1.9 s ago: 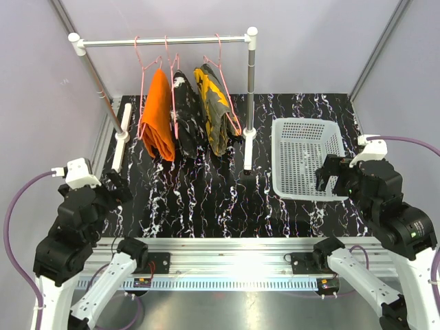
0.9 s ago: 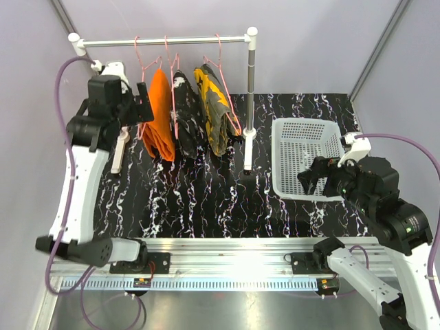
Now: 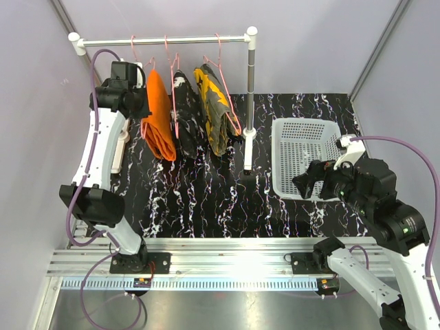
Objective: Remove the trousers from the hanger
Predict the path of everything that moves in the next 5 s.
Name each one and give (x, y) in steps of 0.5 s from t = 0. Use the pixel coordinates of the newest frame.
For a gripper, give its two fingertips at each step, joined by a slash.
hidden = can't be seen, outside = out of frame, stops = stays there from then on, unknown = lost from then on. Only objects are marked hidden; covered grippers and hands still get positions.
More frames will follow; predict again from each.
orange trousers: (158, 118) (156, 109) (153, 101) (133, 119) (121, 144) (125, 141) (126, 143) (134, 148) (141, 152) (140, 155) (159, 126)
pink wire hanger: (144, 87) (137, 77) (129, 68) (100, 94) (86, 123) (84, 129) (83, 128) (91, 131) (101, 137) (111, 148) (117, 155)
robot's left gripper: (145, 115)/(145, 115) (138, 102)/(138, 102) (137, 90)/(137, 90) (115, 115)/(115, 115) (107, 149)/(107, 148) (108, 151)/(108, 151) (107, 151)/(107, 151) (113, 153)/(113, 153) (120, 159)/(120, 159) (124, 172)/(124, 172) (127, 180)/(127, 180)
robot's right gripper: (294, 179)/(319, 174) (292, 177)/(316, 172) (287, 162)/(311, 156) (215, 131)/(238, 115) (144, 184)/(164, 156) (134, 188)/(153, 164) (140, 172)/(156, 154) (128, 163)/(137, 151) (136, 156)/(137, 155) (136, 123)/(137, 122) (166, 87)/(167, 86)

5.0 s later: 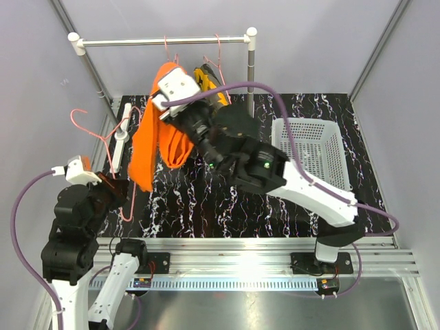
orange trousers: (161, 124) (282, 110) (328, 140) (316, 160) (307, 162) stops
pink wire hanger: (117, 155) (116, 154) (123, 155) (125, 153) (126, 153) (126, 153) (125, 151) (104, 136) (109, 115) (125, 92) (128, 81)
robot's left gripper: (127, 180)/(127, 180) (126, 180)/(126, 180) (130, 180)/(130, 180) (132, 179)/(132, 179) (132, 179)/(132, 179) (132, 179)/(132, 179) (132, 178)/(132, 178) (115, 165)/(115, 165) (115, 148)/(115, 148) (131, 116)/(131, 116) (131, 100)/(131, 100)
robot's right gripper: (171, 84)/(172, 84) (306, 57)/(307, 57) (345, 115)/(346, 115) (316, 139)/(316, 139) (301, 146)/(309, 144) (293, 132)/(314, 138) (287, 148)/(305, 153) (284, 151)/(305, 154) (295, 117)/(320, 122) (307, 153)/(332, 145) (289, 174)/(307, 163)

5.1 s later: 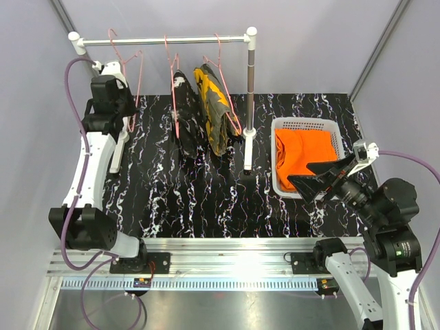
black and white patterned trousers: (187, 115) (187, 115) (187, 115) (187, 116) (186, 117) (182, 113) (181, 114) (174, 129) (173, 135) (171, 129) (168, 134)
pink wire hanger: (174, 87) (174, 87) (174, 87) (174, 86) (174, 84) (167, 78) (163, 82) (149, 98) (139, 107) (134, 104) (132, 108)
robot's left gripper: (130, 103)/(133, 102) (106, 98)/(134, 91) (159, 103)/(184, 103) (173, 114)/(179, 114) (174, 110)/(174, 110) (169, 98)/(169, 98) (166, 104)/(166, 104) (155, 130)/(155, 130) (154, 131)/(154, 131) (149, 127)/(149, 127) (151, 127)/(151, 127)
robot's right gripper: (289, 175)/(307, 163) (292, 174)/(310, 164) (293, 177)/(311, 170) (293, 180)/(311, 172) (292, 182)/(310, 173) (290, 182)/(308, 173) (276, 159)/(291, 156) (220, 170)/(236, 157) (192, 178)/(212, 162) (183, 171)/(203, 156) (170, 171)/(190, 154)

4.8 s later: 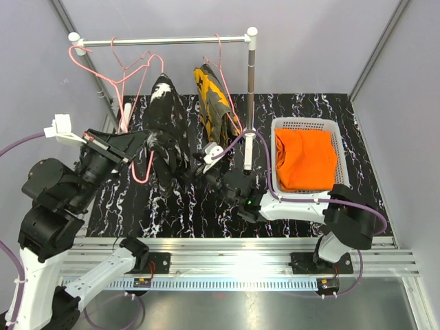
black and white patterned trousers: (168, 133) (167, 136) (169, 134) (172, 134) (177, 134) (181, 135) (181, 137) (191, 120) (247, 101) (312, 124) (361, 165)
pink wire hanger: (131, 109) (133, 107) (131, 108) (140, 105) (149, 108) (154, 114) (151, 126) (153, 141) (150, 148) (145, 150) (144, 154)
robot's left gripper: (148, 130)/(148, 130) (151, 126)/(151, 126) (150, 127)/(150, 127) (150, 128)/(150, 128) (161, 135)/(161, 135) (160, 140)/(160, 140) (157, 154)/(157, 154) (161, 163)/(161, 163) (156, 172)/(156, 172) (148, 174)/(148, 174) (146, 178)/(146, 178)
robot's right gripper: (173, 171)/(193, 154) (167, 175)/(187, 157) (171, 171)/(192, 154) (169, 152)/(191, 133) (165, 134)/(185, 116) (168, 129)/(174, 121) (172, 117)/(178, 110) (187, 93)/(196, 87) (249, 38)/(263, 32) (327, 86)/(337, 83) (376, 134)/(387, 135)

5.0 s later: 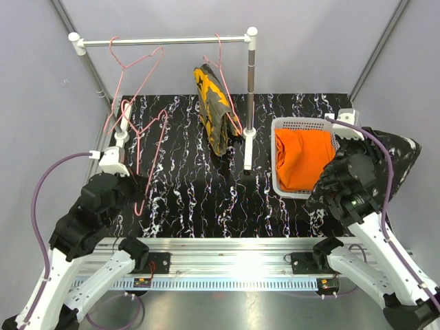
black and white patterned trousers: (364, 168) (338, 166) (308, 153) (306, 155) stops
pink wire hanger: (144, 155) (150, 159) (150, 159) (150, 159) (135, 147) (135, 133) (147, 109) (145, 80) (153, 85) stops
robot's left gripper: (147, 178)/(147, 178) (150, 185)/(150, 185) (149, 185)/(149, 185) (149, 185)/(149, 185) (138, 175)/(138, 175) (138, 159)/(138, 159) (150, 135)/(150, 135) (147, 103)/(147, 103) (154, 107)/(156, 107) (142, 110)/(167, 105) (175, 114)/(201, 110)
robot's right gripper: (376, 135)/(387, 136) (335, 130)/(342, 127) (308, 117)/(315, 115) (292, 114)/(317, 114) (289, 146)/(309, 155) (290, 147)/(310, 157) (307, 127)/(330, 136) (304, 162)/(325, 164) (301, 169)/(323, 170) (301, 170)/(323, 172) (304, 170)/(325, 174)

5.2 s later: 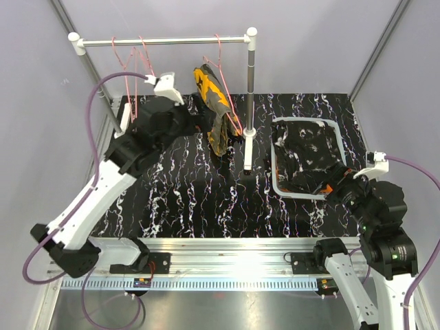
yellow and grey camouflage trousers: (216, 110) (216, 110) (217, 110) (219, 112) (216, 111) (208, 102) (203, 107) (201, 120) (199, 133) stops
pink wire hanger: (223, 86) (223, 86) (222, 86) (217, 85) (206, 79) (199, 72) (189, 81) (183, 96) (178, 111) stops
robot's left gripper: (188, 116)/(214, 113) (209, 109)/(235, 106) (216, 106)/(225, 105) (214, 107)/(214, 107) (206, 99)/(206, 99) (202, 90)/(202, 90) (196, 100)/(196, 100) (187, 126)/(187, 126) (191, 128)/(191, 128) (190, 128)/(190, 128) (193, 130)/(193, 130)
robot's right gripper: (305, 171)/(325, 176) (301, 175)/(321, 180) (299, 178)/(318, 182) (297, 178)/(316, 182) (296, 176)/(315, 180) (291, 170)/(311, 171) (260, 156)/(281, 150) (214, 169)/(235, 156) (197, 166)/(219, 154) (190, 146)/(213, 131) (197, 133)/(206, 124)

